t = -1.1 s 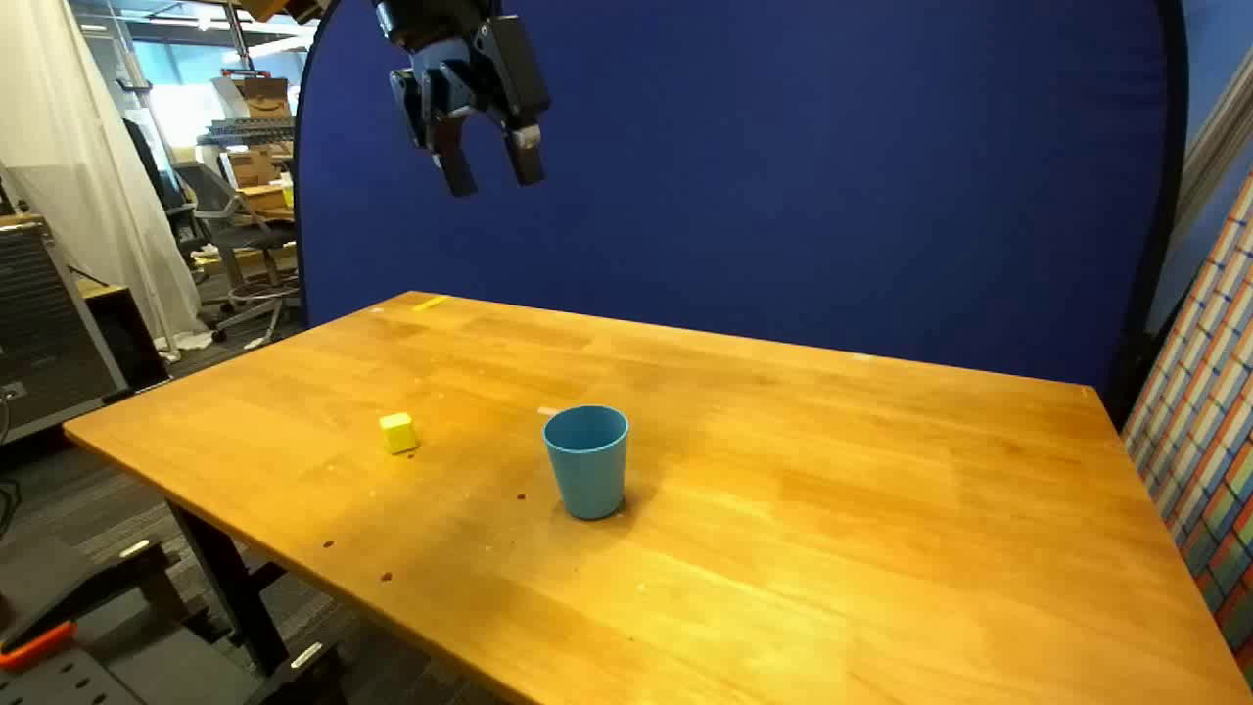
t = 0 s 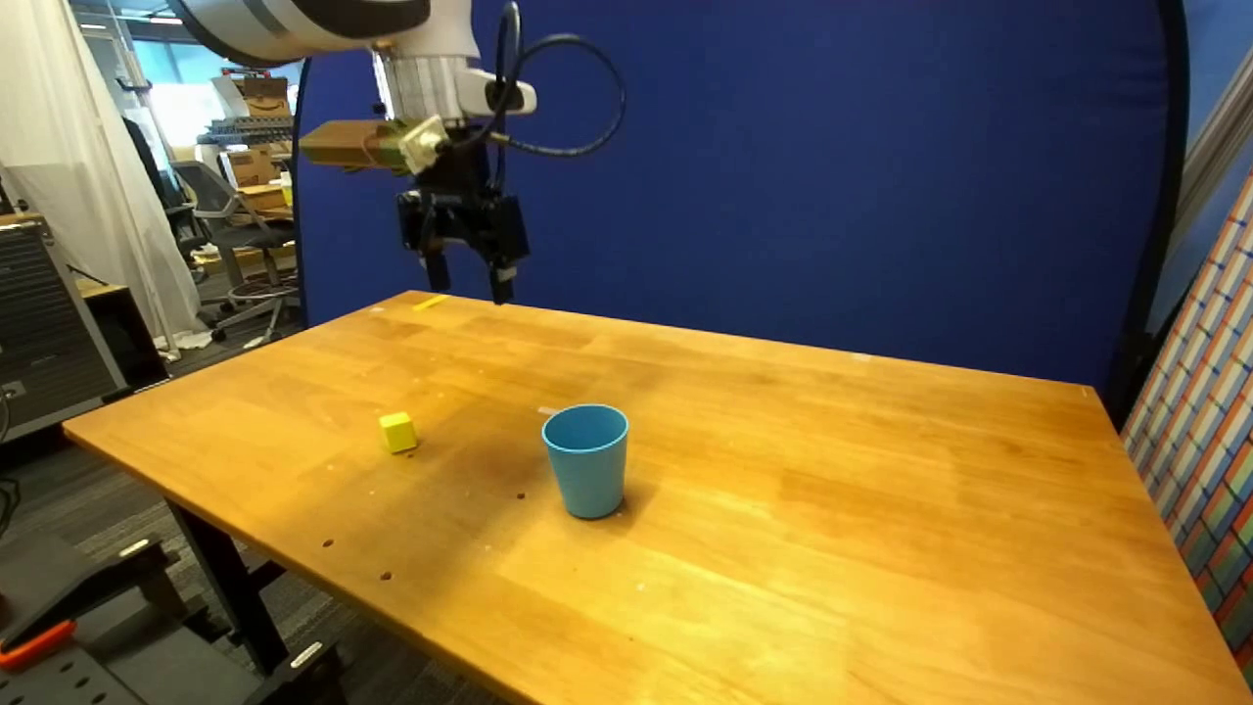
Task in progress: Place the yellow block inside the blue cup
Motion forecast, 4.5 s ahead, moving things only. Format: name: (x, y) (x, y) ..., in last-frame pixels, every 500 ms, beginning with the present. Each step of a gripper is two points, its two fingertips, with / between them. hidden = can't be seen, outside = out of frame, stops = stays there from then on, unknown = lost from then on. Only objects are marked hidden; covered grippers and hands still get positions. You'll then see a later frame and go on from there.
yellow block: (397, 433) (397, 433) (397, 433) (398, 433) (409, 439) (508, 378) (556, 352) (582, 401) hidden hidden
gripper: (504, 303)/(445, 293) (477, 386)/(424, 369) (453, 422)/(408, 402) (423, 456)/(385, 433) (421, 455)/(407, 445) (521, 398)/(511, 389) (568, 366)/(563, 355) (585, 398)/(584, 385) (608, 420)/(609, 390) (578, 340)/(554, 324)

